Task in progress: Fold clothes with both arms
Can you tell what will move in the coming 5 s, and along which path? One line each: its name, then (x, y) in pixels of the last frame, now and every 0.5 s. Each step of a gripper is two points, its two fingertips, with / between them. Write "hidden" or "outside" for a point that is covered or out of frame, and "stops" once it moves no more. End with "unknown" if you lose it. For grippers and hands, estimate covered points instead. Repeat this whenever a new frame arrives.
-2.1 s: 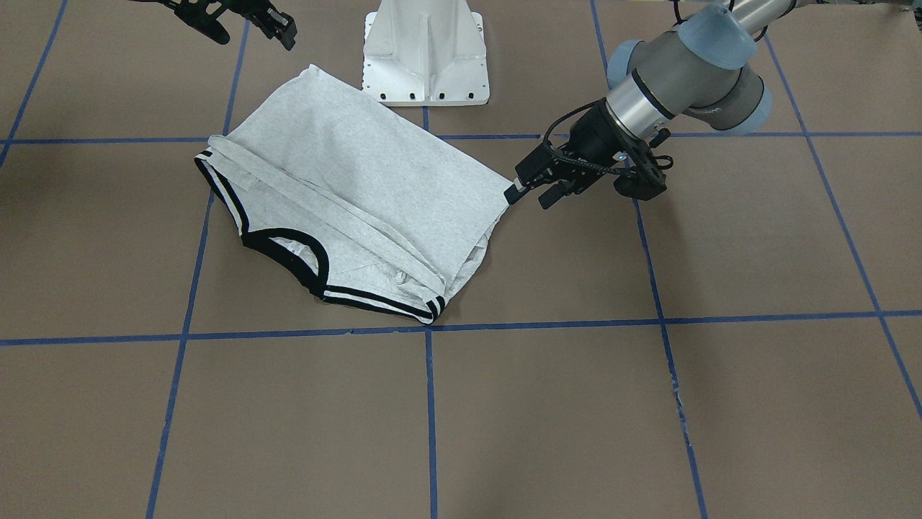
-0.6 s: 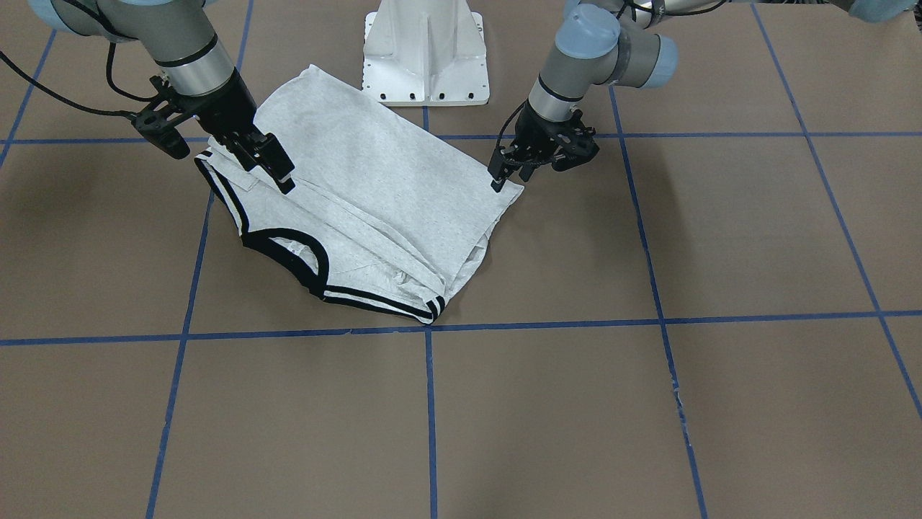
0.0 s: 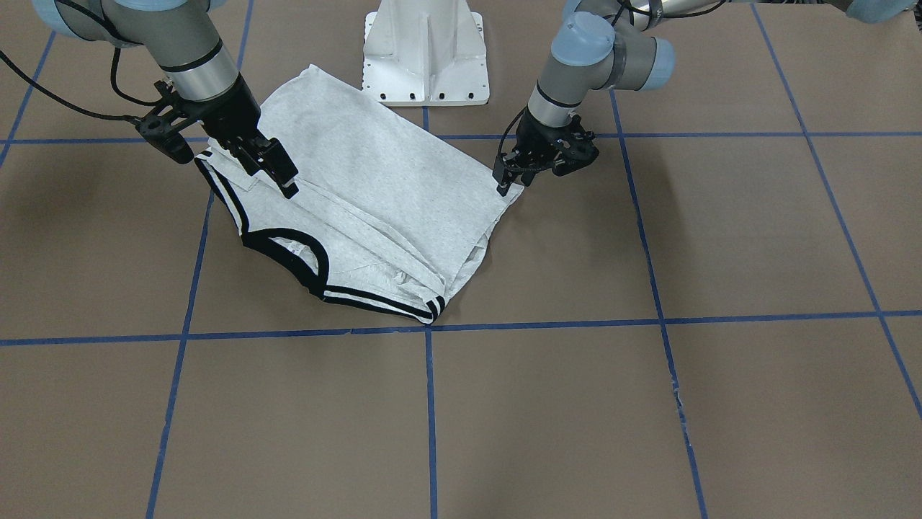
grey T-shirt with black trim: (360, 200) (360, 200) (366, 204) (387, 216) (402, 231) (407, 253) (411, 275) (415, 293) stops
robot's left gripper: (523, 186)/(500, 196) (523, 193)/(507, 199) (519, 199)/(517, 200) (534, 213)/(534, 213) (555, 286)/(554, 286) (527, 390)/(526, 390) (531, 408)/(511, 411) (552, 373)/(518, 375) (557, 343)/(525, 342) (559, 339)/(527, 338) (564, 336)/(533, 335)
robot's right gripper: (292, 195)/(258, 175) (292, 196)/(258, 175) (293, 196)/(258, 175) (294, 200)/(259, 179) (302, 201)/(267, 181) (313, 215)/(277, 195) (328, 220)/(292, 204) (358, 228)/(315, 217) (375, 211)/(324, 212) (384, 176)/(335, 185) (388, 148)/(343, 160)

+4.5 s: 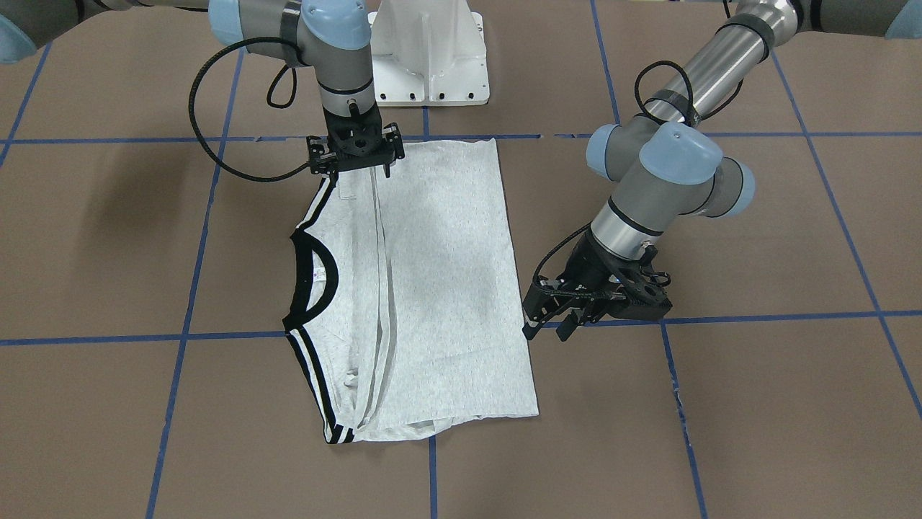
robot's left gripper: (559, 339)/(527, 337) (565, 336)/(533, 335) (572, 329)/(541, 328) (572, 328)/(541, 326) (572, 328)/(542, 326) (572, 327)/(541, 325) (571, 326)/(540, 324) (567, 322)/(536, 320) (566, 321)/(534, 318) stops
robot's right gripper: (385, 174)/(336, 184) (388, 147)/(343, 159) (386, 146)/(343, 157) (378, 150)/(335, 159) (371, 151)/(328, 160) (343, 159)/(299, 166) (305, 161)/(259, 171) (336, 170)/(286, 173) (380, 180)/(339, 166) (379, 174)/(346, 154) (372, 170)/(340, 149)

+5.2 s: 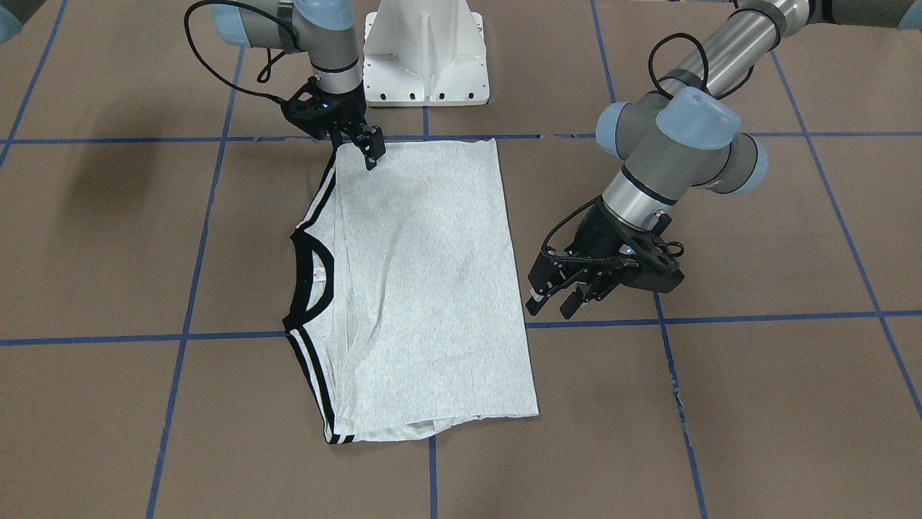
robot's left gripper: (562, 317)/(530, 313) (561, 316)/(530, 312) (561, 315)/(529, 311) (546, 268)/(518, 264) (510, 174)/(488, 174) (503, 135)/(480, 140) (502, 134)/(479, 139) (500, 138)/(482, 142) (500, 142)/(484, 146) (497, 145)/(488, 147) (492, 144)/(491, 145)
robot's right gripper: (371, 168)/(339, 148) (369, 166)/(345, 152) (361, 159)/(357, 156) (366, 151)/(362, 149) (369, 145)/(365, 143) stops

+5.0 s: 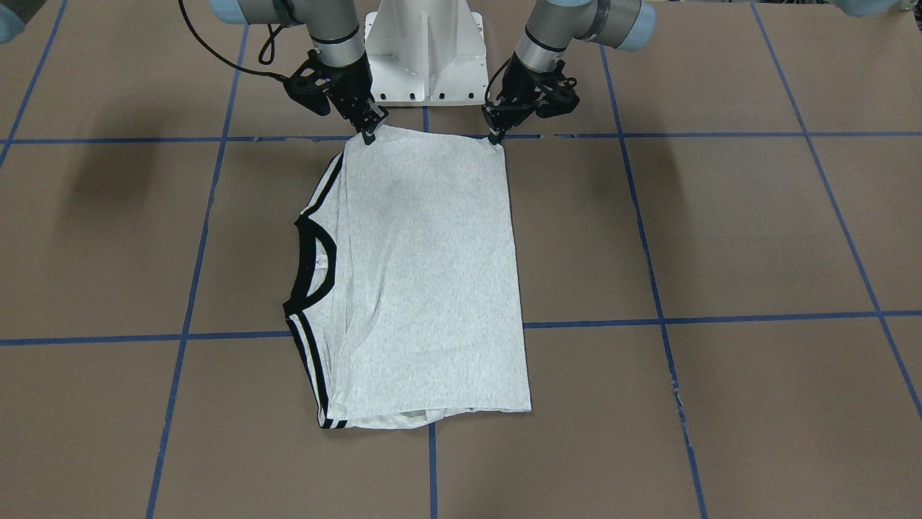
grey T-shirt with black trim: (413, 283) (410, 267) (406, 252) (404, 243) (406, 262) (408, 281) (409, 295) stops
robot's left gripper: (492, 145)/(491, 145) (486, 123)/(485, 123) (481, 82)/(480, 82) (489, 130)/(488, 130) (512, 189)/(510, 189) (511, 235)/(510, 235) (513, 265)/(512, 265) (517, 275)/(516, 275) (537, 308)/(528, 310) (590, 338)/(563, 341) (690, 338)/(659, 332)
robot's right gripper: (370, 143)/(365, 141) (368, 139)/(364, 137) (351, 98)/(347, 96) (348, 139)/(344, 136) (339, 199)/(335, 195) (345, 244)/(341, 240) (361, 292)/(356, 288) (361, 316)/(356, 312) (344, 350)/(324, 337) (229, 416)/(175, 395) (57, 403)/outside

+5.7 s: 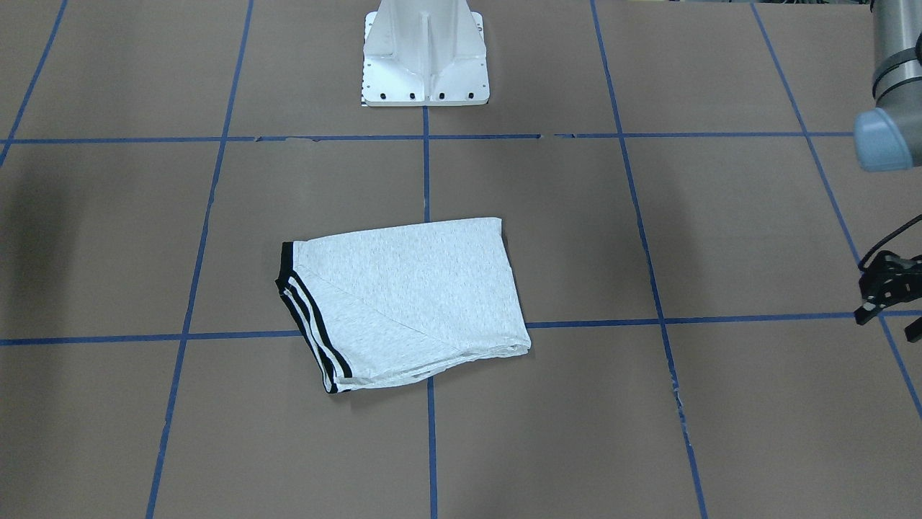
robot's left gripper: (908, 334)/(862, 319) outside/(917, 268) outside outside outside outside outside outside outside stops

